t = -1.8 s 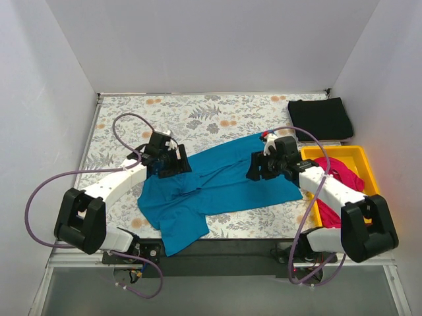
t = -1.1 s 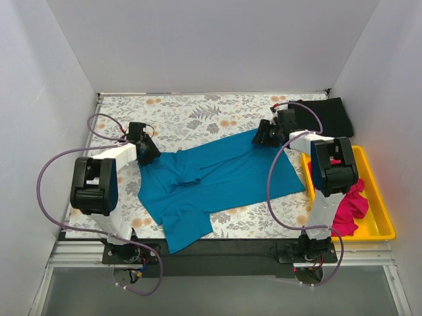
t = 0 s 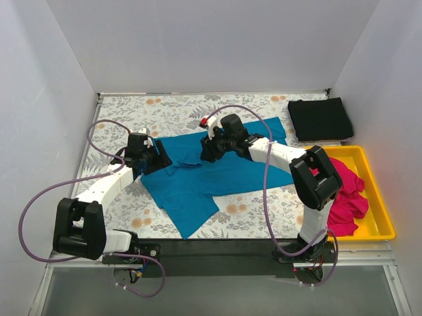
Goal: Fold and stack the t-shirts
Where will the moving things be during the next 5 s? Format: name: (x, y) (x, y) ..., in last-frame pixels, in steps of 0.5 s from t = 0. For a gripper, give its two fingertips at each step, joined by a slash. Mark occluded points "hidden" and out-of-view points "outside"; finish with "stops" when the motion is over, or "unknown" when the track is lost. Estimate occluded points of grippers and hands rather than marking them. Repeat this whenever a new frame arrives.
robot's left gripper: (159, 167)/(171, 162) (163, 173)/(174, 168) (162, 170)/(174, 166) (163, 170)/(175, 166) (165, 169)/(177, 166) (169, 169)/(179, 166) (175, 177)/(185, 175) (168, 163)/(177, 160) (176, 170)/(185, 167) (170, 168)/(178, 164) (154, 152)/(161, 147)
robot's right gripper: (201, 157)/(206, 152) (198, 163)/(202, 158) (198, 165)/(201, 161) (200, 164)/(200, 164) (200, 163)/(200, 163) (200, 163)/(200, 163) (202, 161)/(202, 161) (205, 158)/(205, 158) (208, 159)/(208, 159) (216, 157)/(220, 153) (253, 135)/(262, 134)

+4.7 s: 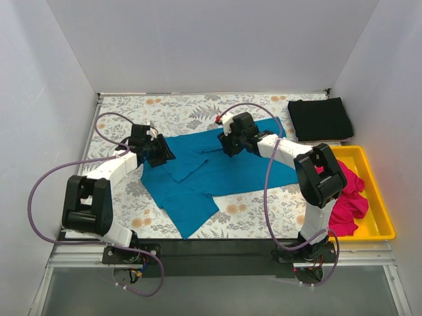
teal t-shirt: (214, 169) (213, 167) (204, 158) (204, 158) (204, 158) (204, 158) (204, 158) (204, 158) (204, 159) (204, 159) (203, 152)
robot's left gripper: (166, 162)/(174, 157) (153, 146)/(160, 141) (146, 134)/(157, 128) (134, 144)/(147, 134) (134, 192)/(142, 185) (136, 188)/(143, 182) (138, 183)/(140, 182) (138, 183)/(139, 182) (138, 184)/(139, 183) (137, 183)/(138, 182) (137, 167)/(138, 166)
robot's right gripper: (225, 151)/(230, 146) (255, 136)/(265, 135) (253, 133)/(264, 134) (261, 135)/(275, 136) (267, 177)/(281, 176) (271, 178)/(286, 177) (275, 182)/(288, 182) (277, 179)/(288, 180) (280, 179)/(280, 179) (284, 178)/(284, 178) (285, 161)/(285, 161)

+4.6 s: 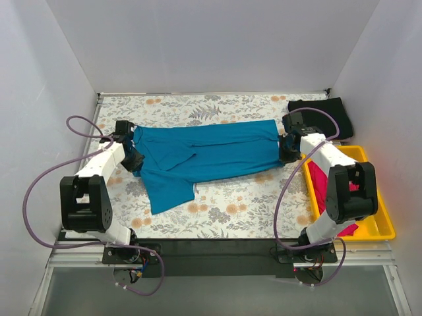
teal t-shirt: (204, 157) (203, 150) (202, 147) (202, 147) stops
robot's left gripper: (138, 170)/(139, 169) (136, 154)/(137, 153) (138, 152)/(139, 151) (138, 151)/(139, 150) (135, 153)/(136, 151) (135, 154)/(138, 150) (128, 156)/(142, 141) (148, 193)/(160, 184) (155, 190)/(162, 185) (159, 182)/(160, 181) (164, 140)/(165, 139)
robot's right gripper: (284, 162)/(284, 162) (282, 151)/(282, 151) (280, 146)/(280, 146) (281, 149)/(281, 149) (280, 145)/(280, 145) (276, 146)/(281, 146) (245, 135)/(257, 135) (201, 170)/(207, 169) (188, 172)/(193, 171) (189, 171)/(189, 171) (196, 159)/(202, 157)

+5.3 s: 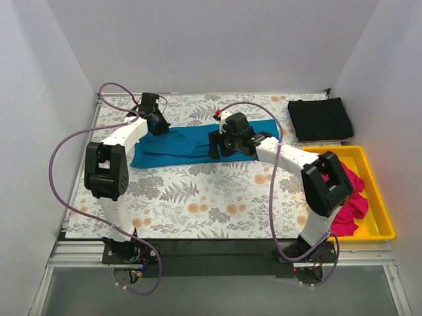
teal t-shirt: (205, 144) (205, 143) (205, 143) (205, 144) (205, 144) (205, 146) (204, 147) (202, 152) (206, 167) stops
robot's left gripper: (166, 131)/(167, 130) (165, 125)/(166, 124) (162, 125)/(166, 123) (144, 135)/(156, 125) (137, 166)/(139, 165) (131, 168)/(132, 167) (134, 154)/(137, 151) (138, 167)/(139, 165) (124, 182)/(131, 174) (129, 181)/(139, 170) (133, 182)/(143, 173)
robot's right gripper: (209, 155)/(221, 151) (236, 169)/(250, 164) (245, 164)/(260, 160) (268, 155)/(280, 157) (275, 155)/(279, 156) (278, 164)/(280, 165) (269, 152)/(275, 154) (265, 160)/(274, 162) (268, 189)/(278, 190) (230, 164)/(236, 160) (225, 172)/(229, 169)

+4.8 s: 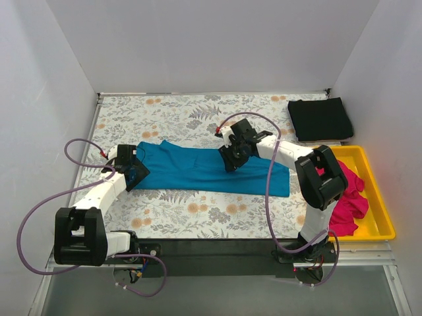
robot's left gripper: (133, 184)/(144, 175) (133, 182)/(143, 172) (133, 181)/(143, 172) (133, 182)/(143, 172) (134, 182)/(143, 173) (136, 172)/(144, 165) (137, 177)/(142, 172) (131, 175)/(138, 168) (144, 146)/(156, 138) (157, 142)/(169, 136) (159, 136)/(171, 131)
robot's right gripper: (226, 170)/(232, 166) (225, 172)/(227, 171) (227, 168)/(227, 168) (227, 165)/(227, 165) (223, 164)/(225, 161) (248, 162)/(256, 158) (272, 183)/(281, 183) (270, 189)/(280, 190) (247, 172)/(254, 170) (204, 154)/(209, 154) (193, 154)/(198, 155)

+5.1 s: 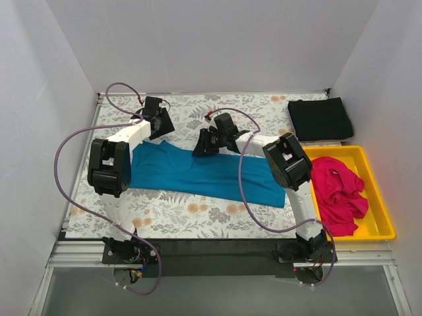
robot's left gripper: (159, 136)/(171, 131) (160, 137)/(172, 132) (160, 137)/(172, 132) (161, 141)/(168, 139) (161, 141)/(165, 140) (165, 139)/(167, 139) (166, 135)/(167, 135) (165, 136)/(166, 135) (163, 137)/(164, 137) (159, 137)/(160, 136) (159, 141)/(160, 140)
robot's right gripper: (193, 154)/(197, 154) (191, 156)/(193, 156) (191, 156)/(191, 156) (190, 155)/(190, 155) (190, 155)/(190, 155) (189, 155)/(189, 155) (190, 155)/(190, 155) (190, 153)/(190, 153) (190, 159)/(190, 159) (190, 157)/(190, 157) (190, 163)/(190, 163)

